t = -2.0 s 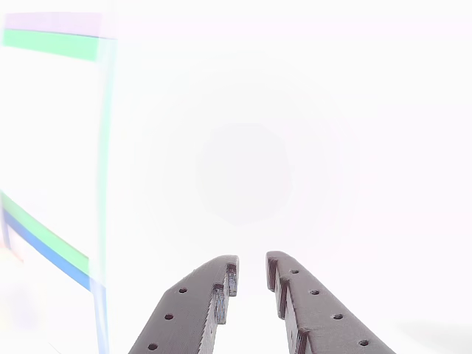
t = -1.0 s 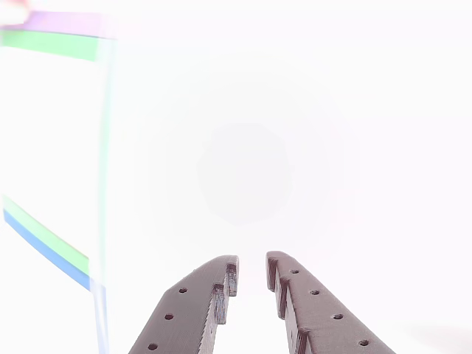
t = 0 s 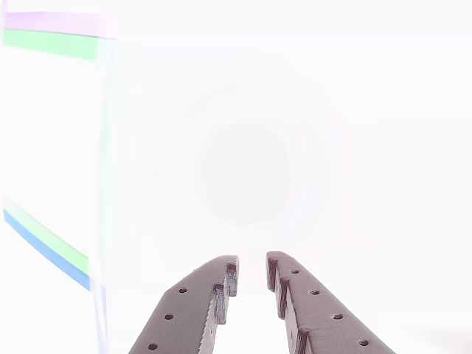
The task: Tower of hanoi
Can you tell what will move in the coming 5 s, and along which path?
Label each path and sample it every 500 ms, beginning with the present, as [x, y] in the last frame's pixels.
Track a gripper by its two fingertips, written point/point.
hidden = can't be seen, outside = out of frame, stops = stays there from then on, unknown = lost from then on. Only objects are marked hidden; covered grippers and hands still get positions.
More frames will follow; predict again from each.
small blue cube: hidden hidden hidden hidden hidden hidden [434, 346] [327, 315] [245, 240] [193, 258] [177, 254]
green cube: hidden hidden hidden hidden hidden hidden hidden hidden [247, 258] [199, 280] [186, 282]
robot gripper: [236, 258]/[268, 254] [236, 258]/[268, 254] [236, 258]/[268, 254] [236, 258]/[268, 254] [239, 259]/[269, 254] [240, 259]/[269, 255] [239, 259]/[269, 255] [220, 257]/[269, 254] [153, 255]/[268, 254] [106, 258]/[268, 254] [88, 260]/[268, 254]

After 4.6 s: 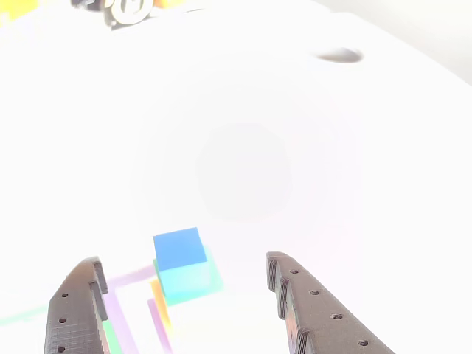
small blue cube: [182, 262] [175, 252] [188, 247] [208, 264] [197, 285] [193, 274] [215, 268] [231, 266] stops
green cube: [190, 284] [185, 281] [198, 282] [218, 302] [209, 323] [206, 316] [222, 313] [243, 319] [277, 318] [314, 210] [362, 183]
robot gripper: [97, 259]/[268, 254] [86, 260]/[268, 254] [80, 260]/[268, 254] [83, 260]/[268, 254] [94, 259]/[268, 254] [114, 257]/[268, 254] [162, 255]/[270, 254] [188, 255]/[272, 254] stops

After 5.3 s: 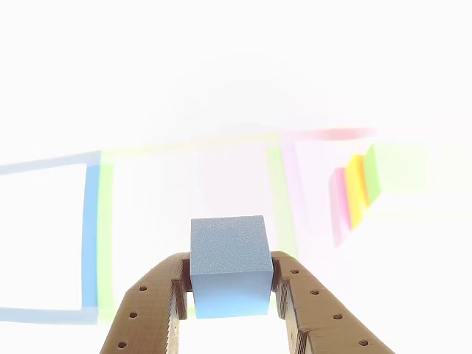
small blue cube: [231, 266] [231, 266] [231, 266] [226, 288] [220, 315] [214, 343] [164, 275] [108, 201] [69, 229] [35, 314] hidden
green cube: [397, 177] [431, 172] [464, 167] [471, 191] [470, 222] [469, 253] [351, 202] [228, 127] [173, 136] [144, 211] [123, 231]
robot gripper: [189, 255]/[272, 254] [189, 255]/[272, 254] [189, 255]/[272, 254] [179, 254]/[271, 254] [167, 254]/[270, 254] [155, 254]/[269, 254] [198, 257]/[269, 255] [232, 258]/[269, 255] [171, 258]/[269, 255] [88, 260]/[269, 254] [57, 265]/[268, 254]

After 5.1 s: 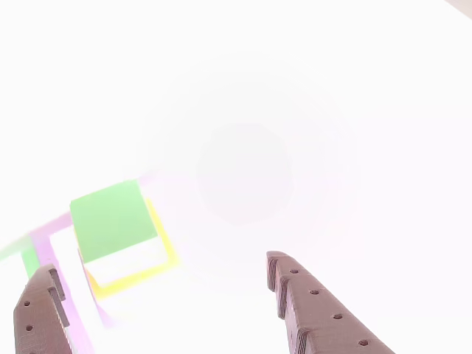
small blue cube: hidden hidden hidden hidden hidden hidden hidden [181, 293] [269, 228] [344, 241] [412, 307]
green cube: [119, 232] [163, 245] [163, 249] [198, 277] [215, 275] [216, 274] stops
robot gripper: [52, 265]/[268, 254] [52, 265]/[268, 254] [54, 266]/[268, 254] [73, 262]/[269, 254] [122, 256]/[269, 254] [136, 256]/[270, 254] [149, 255]/[271, 254] [158, 255]/[271, 254] stops

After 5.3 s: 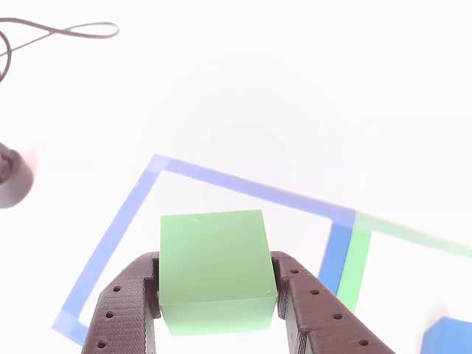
small blue cube: [452, 347] hidden hidden hidden hidden [294, 305] [232, 191] [198, 194] [176, 232] [152, 265] [162, 281]
green cube: [218, 271] [218, 271] [218, 271] [216, 279] [207, 336] [122, 281] [86, 184] [50, 197] [10, 237] hidden hidden
robot gripper: [158, 254]/[271, 254] [158, 254]/[271, 254] [158, 254]/[271, 253] [137, 255]/[269, 253] [113, 257]/[268, 254] [205, 257]/[268, 254] [232, 258]/[268, 255] [182, 257]/[268, 255] [119, 257]/[268, 254] [95, 259]/[268, 254] [91, 259]/[268, 253]

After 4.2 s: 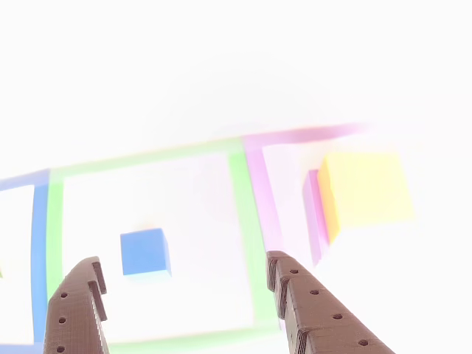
small blue cube: [146, 255] [156, 271] [166, 288] [177, 286] [210, 279] [230, 279] stops
green cube: [0, 267] hidden hidden hidden hidden hidden [28, 330] [86, 276] [183, 187] [251, 180] [238, 252]
robot gripper: [97, 259]/[268, 254] [93, 259]/[268, 253] [90, 259]/[268, 253] [96, 258]/[268, 253] [132, 255]/[269, 253] [175, 254]/[270, 253] [190, 255]/[270, 254] stops

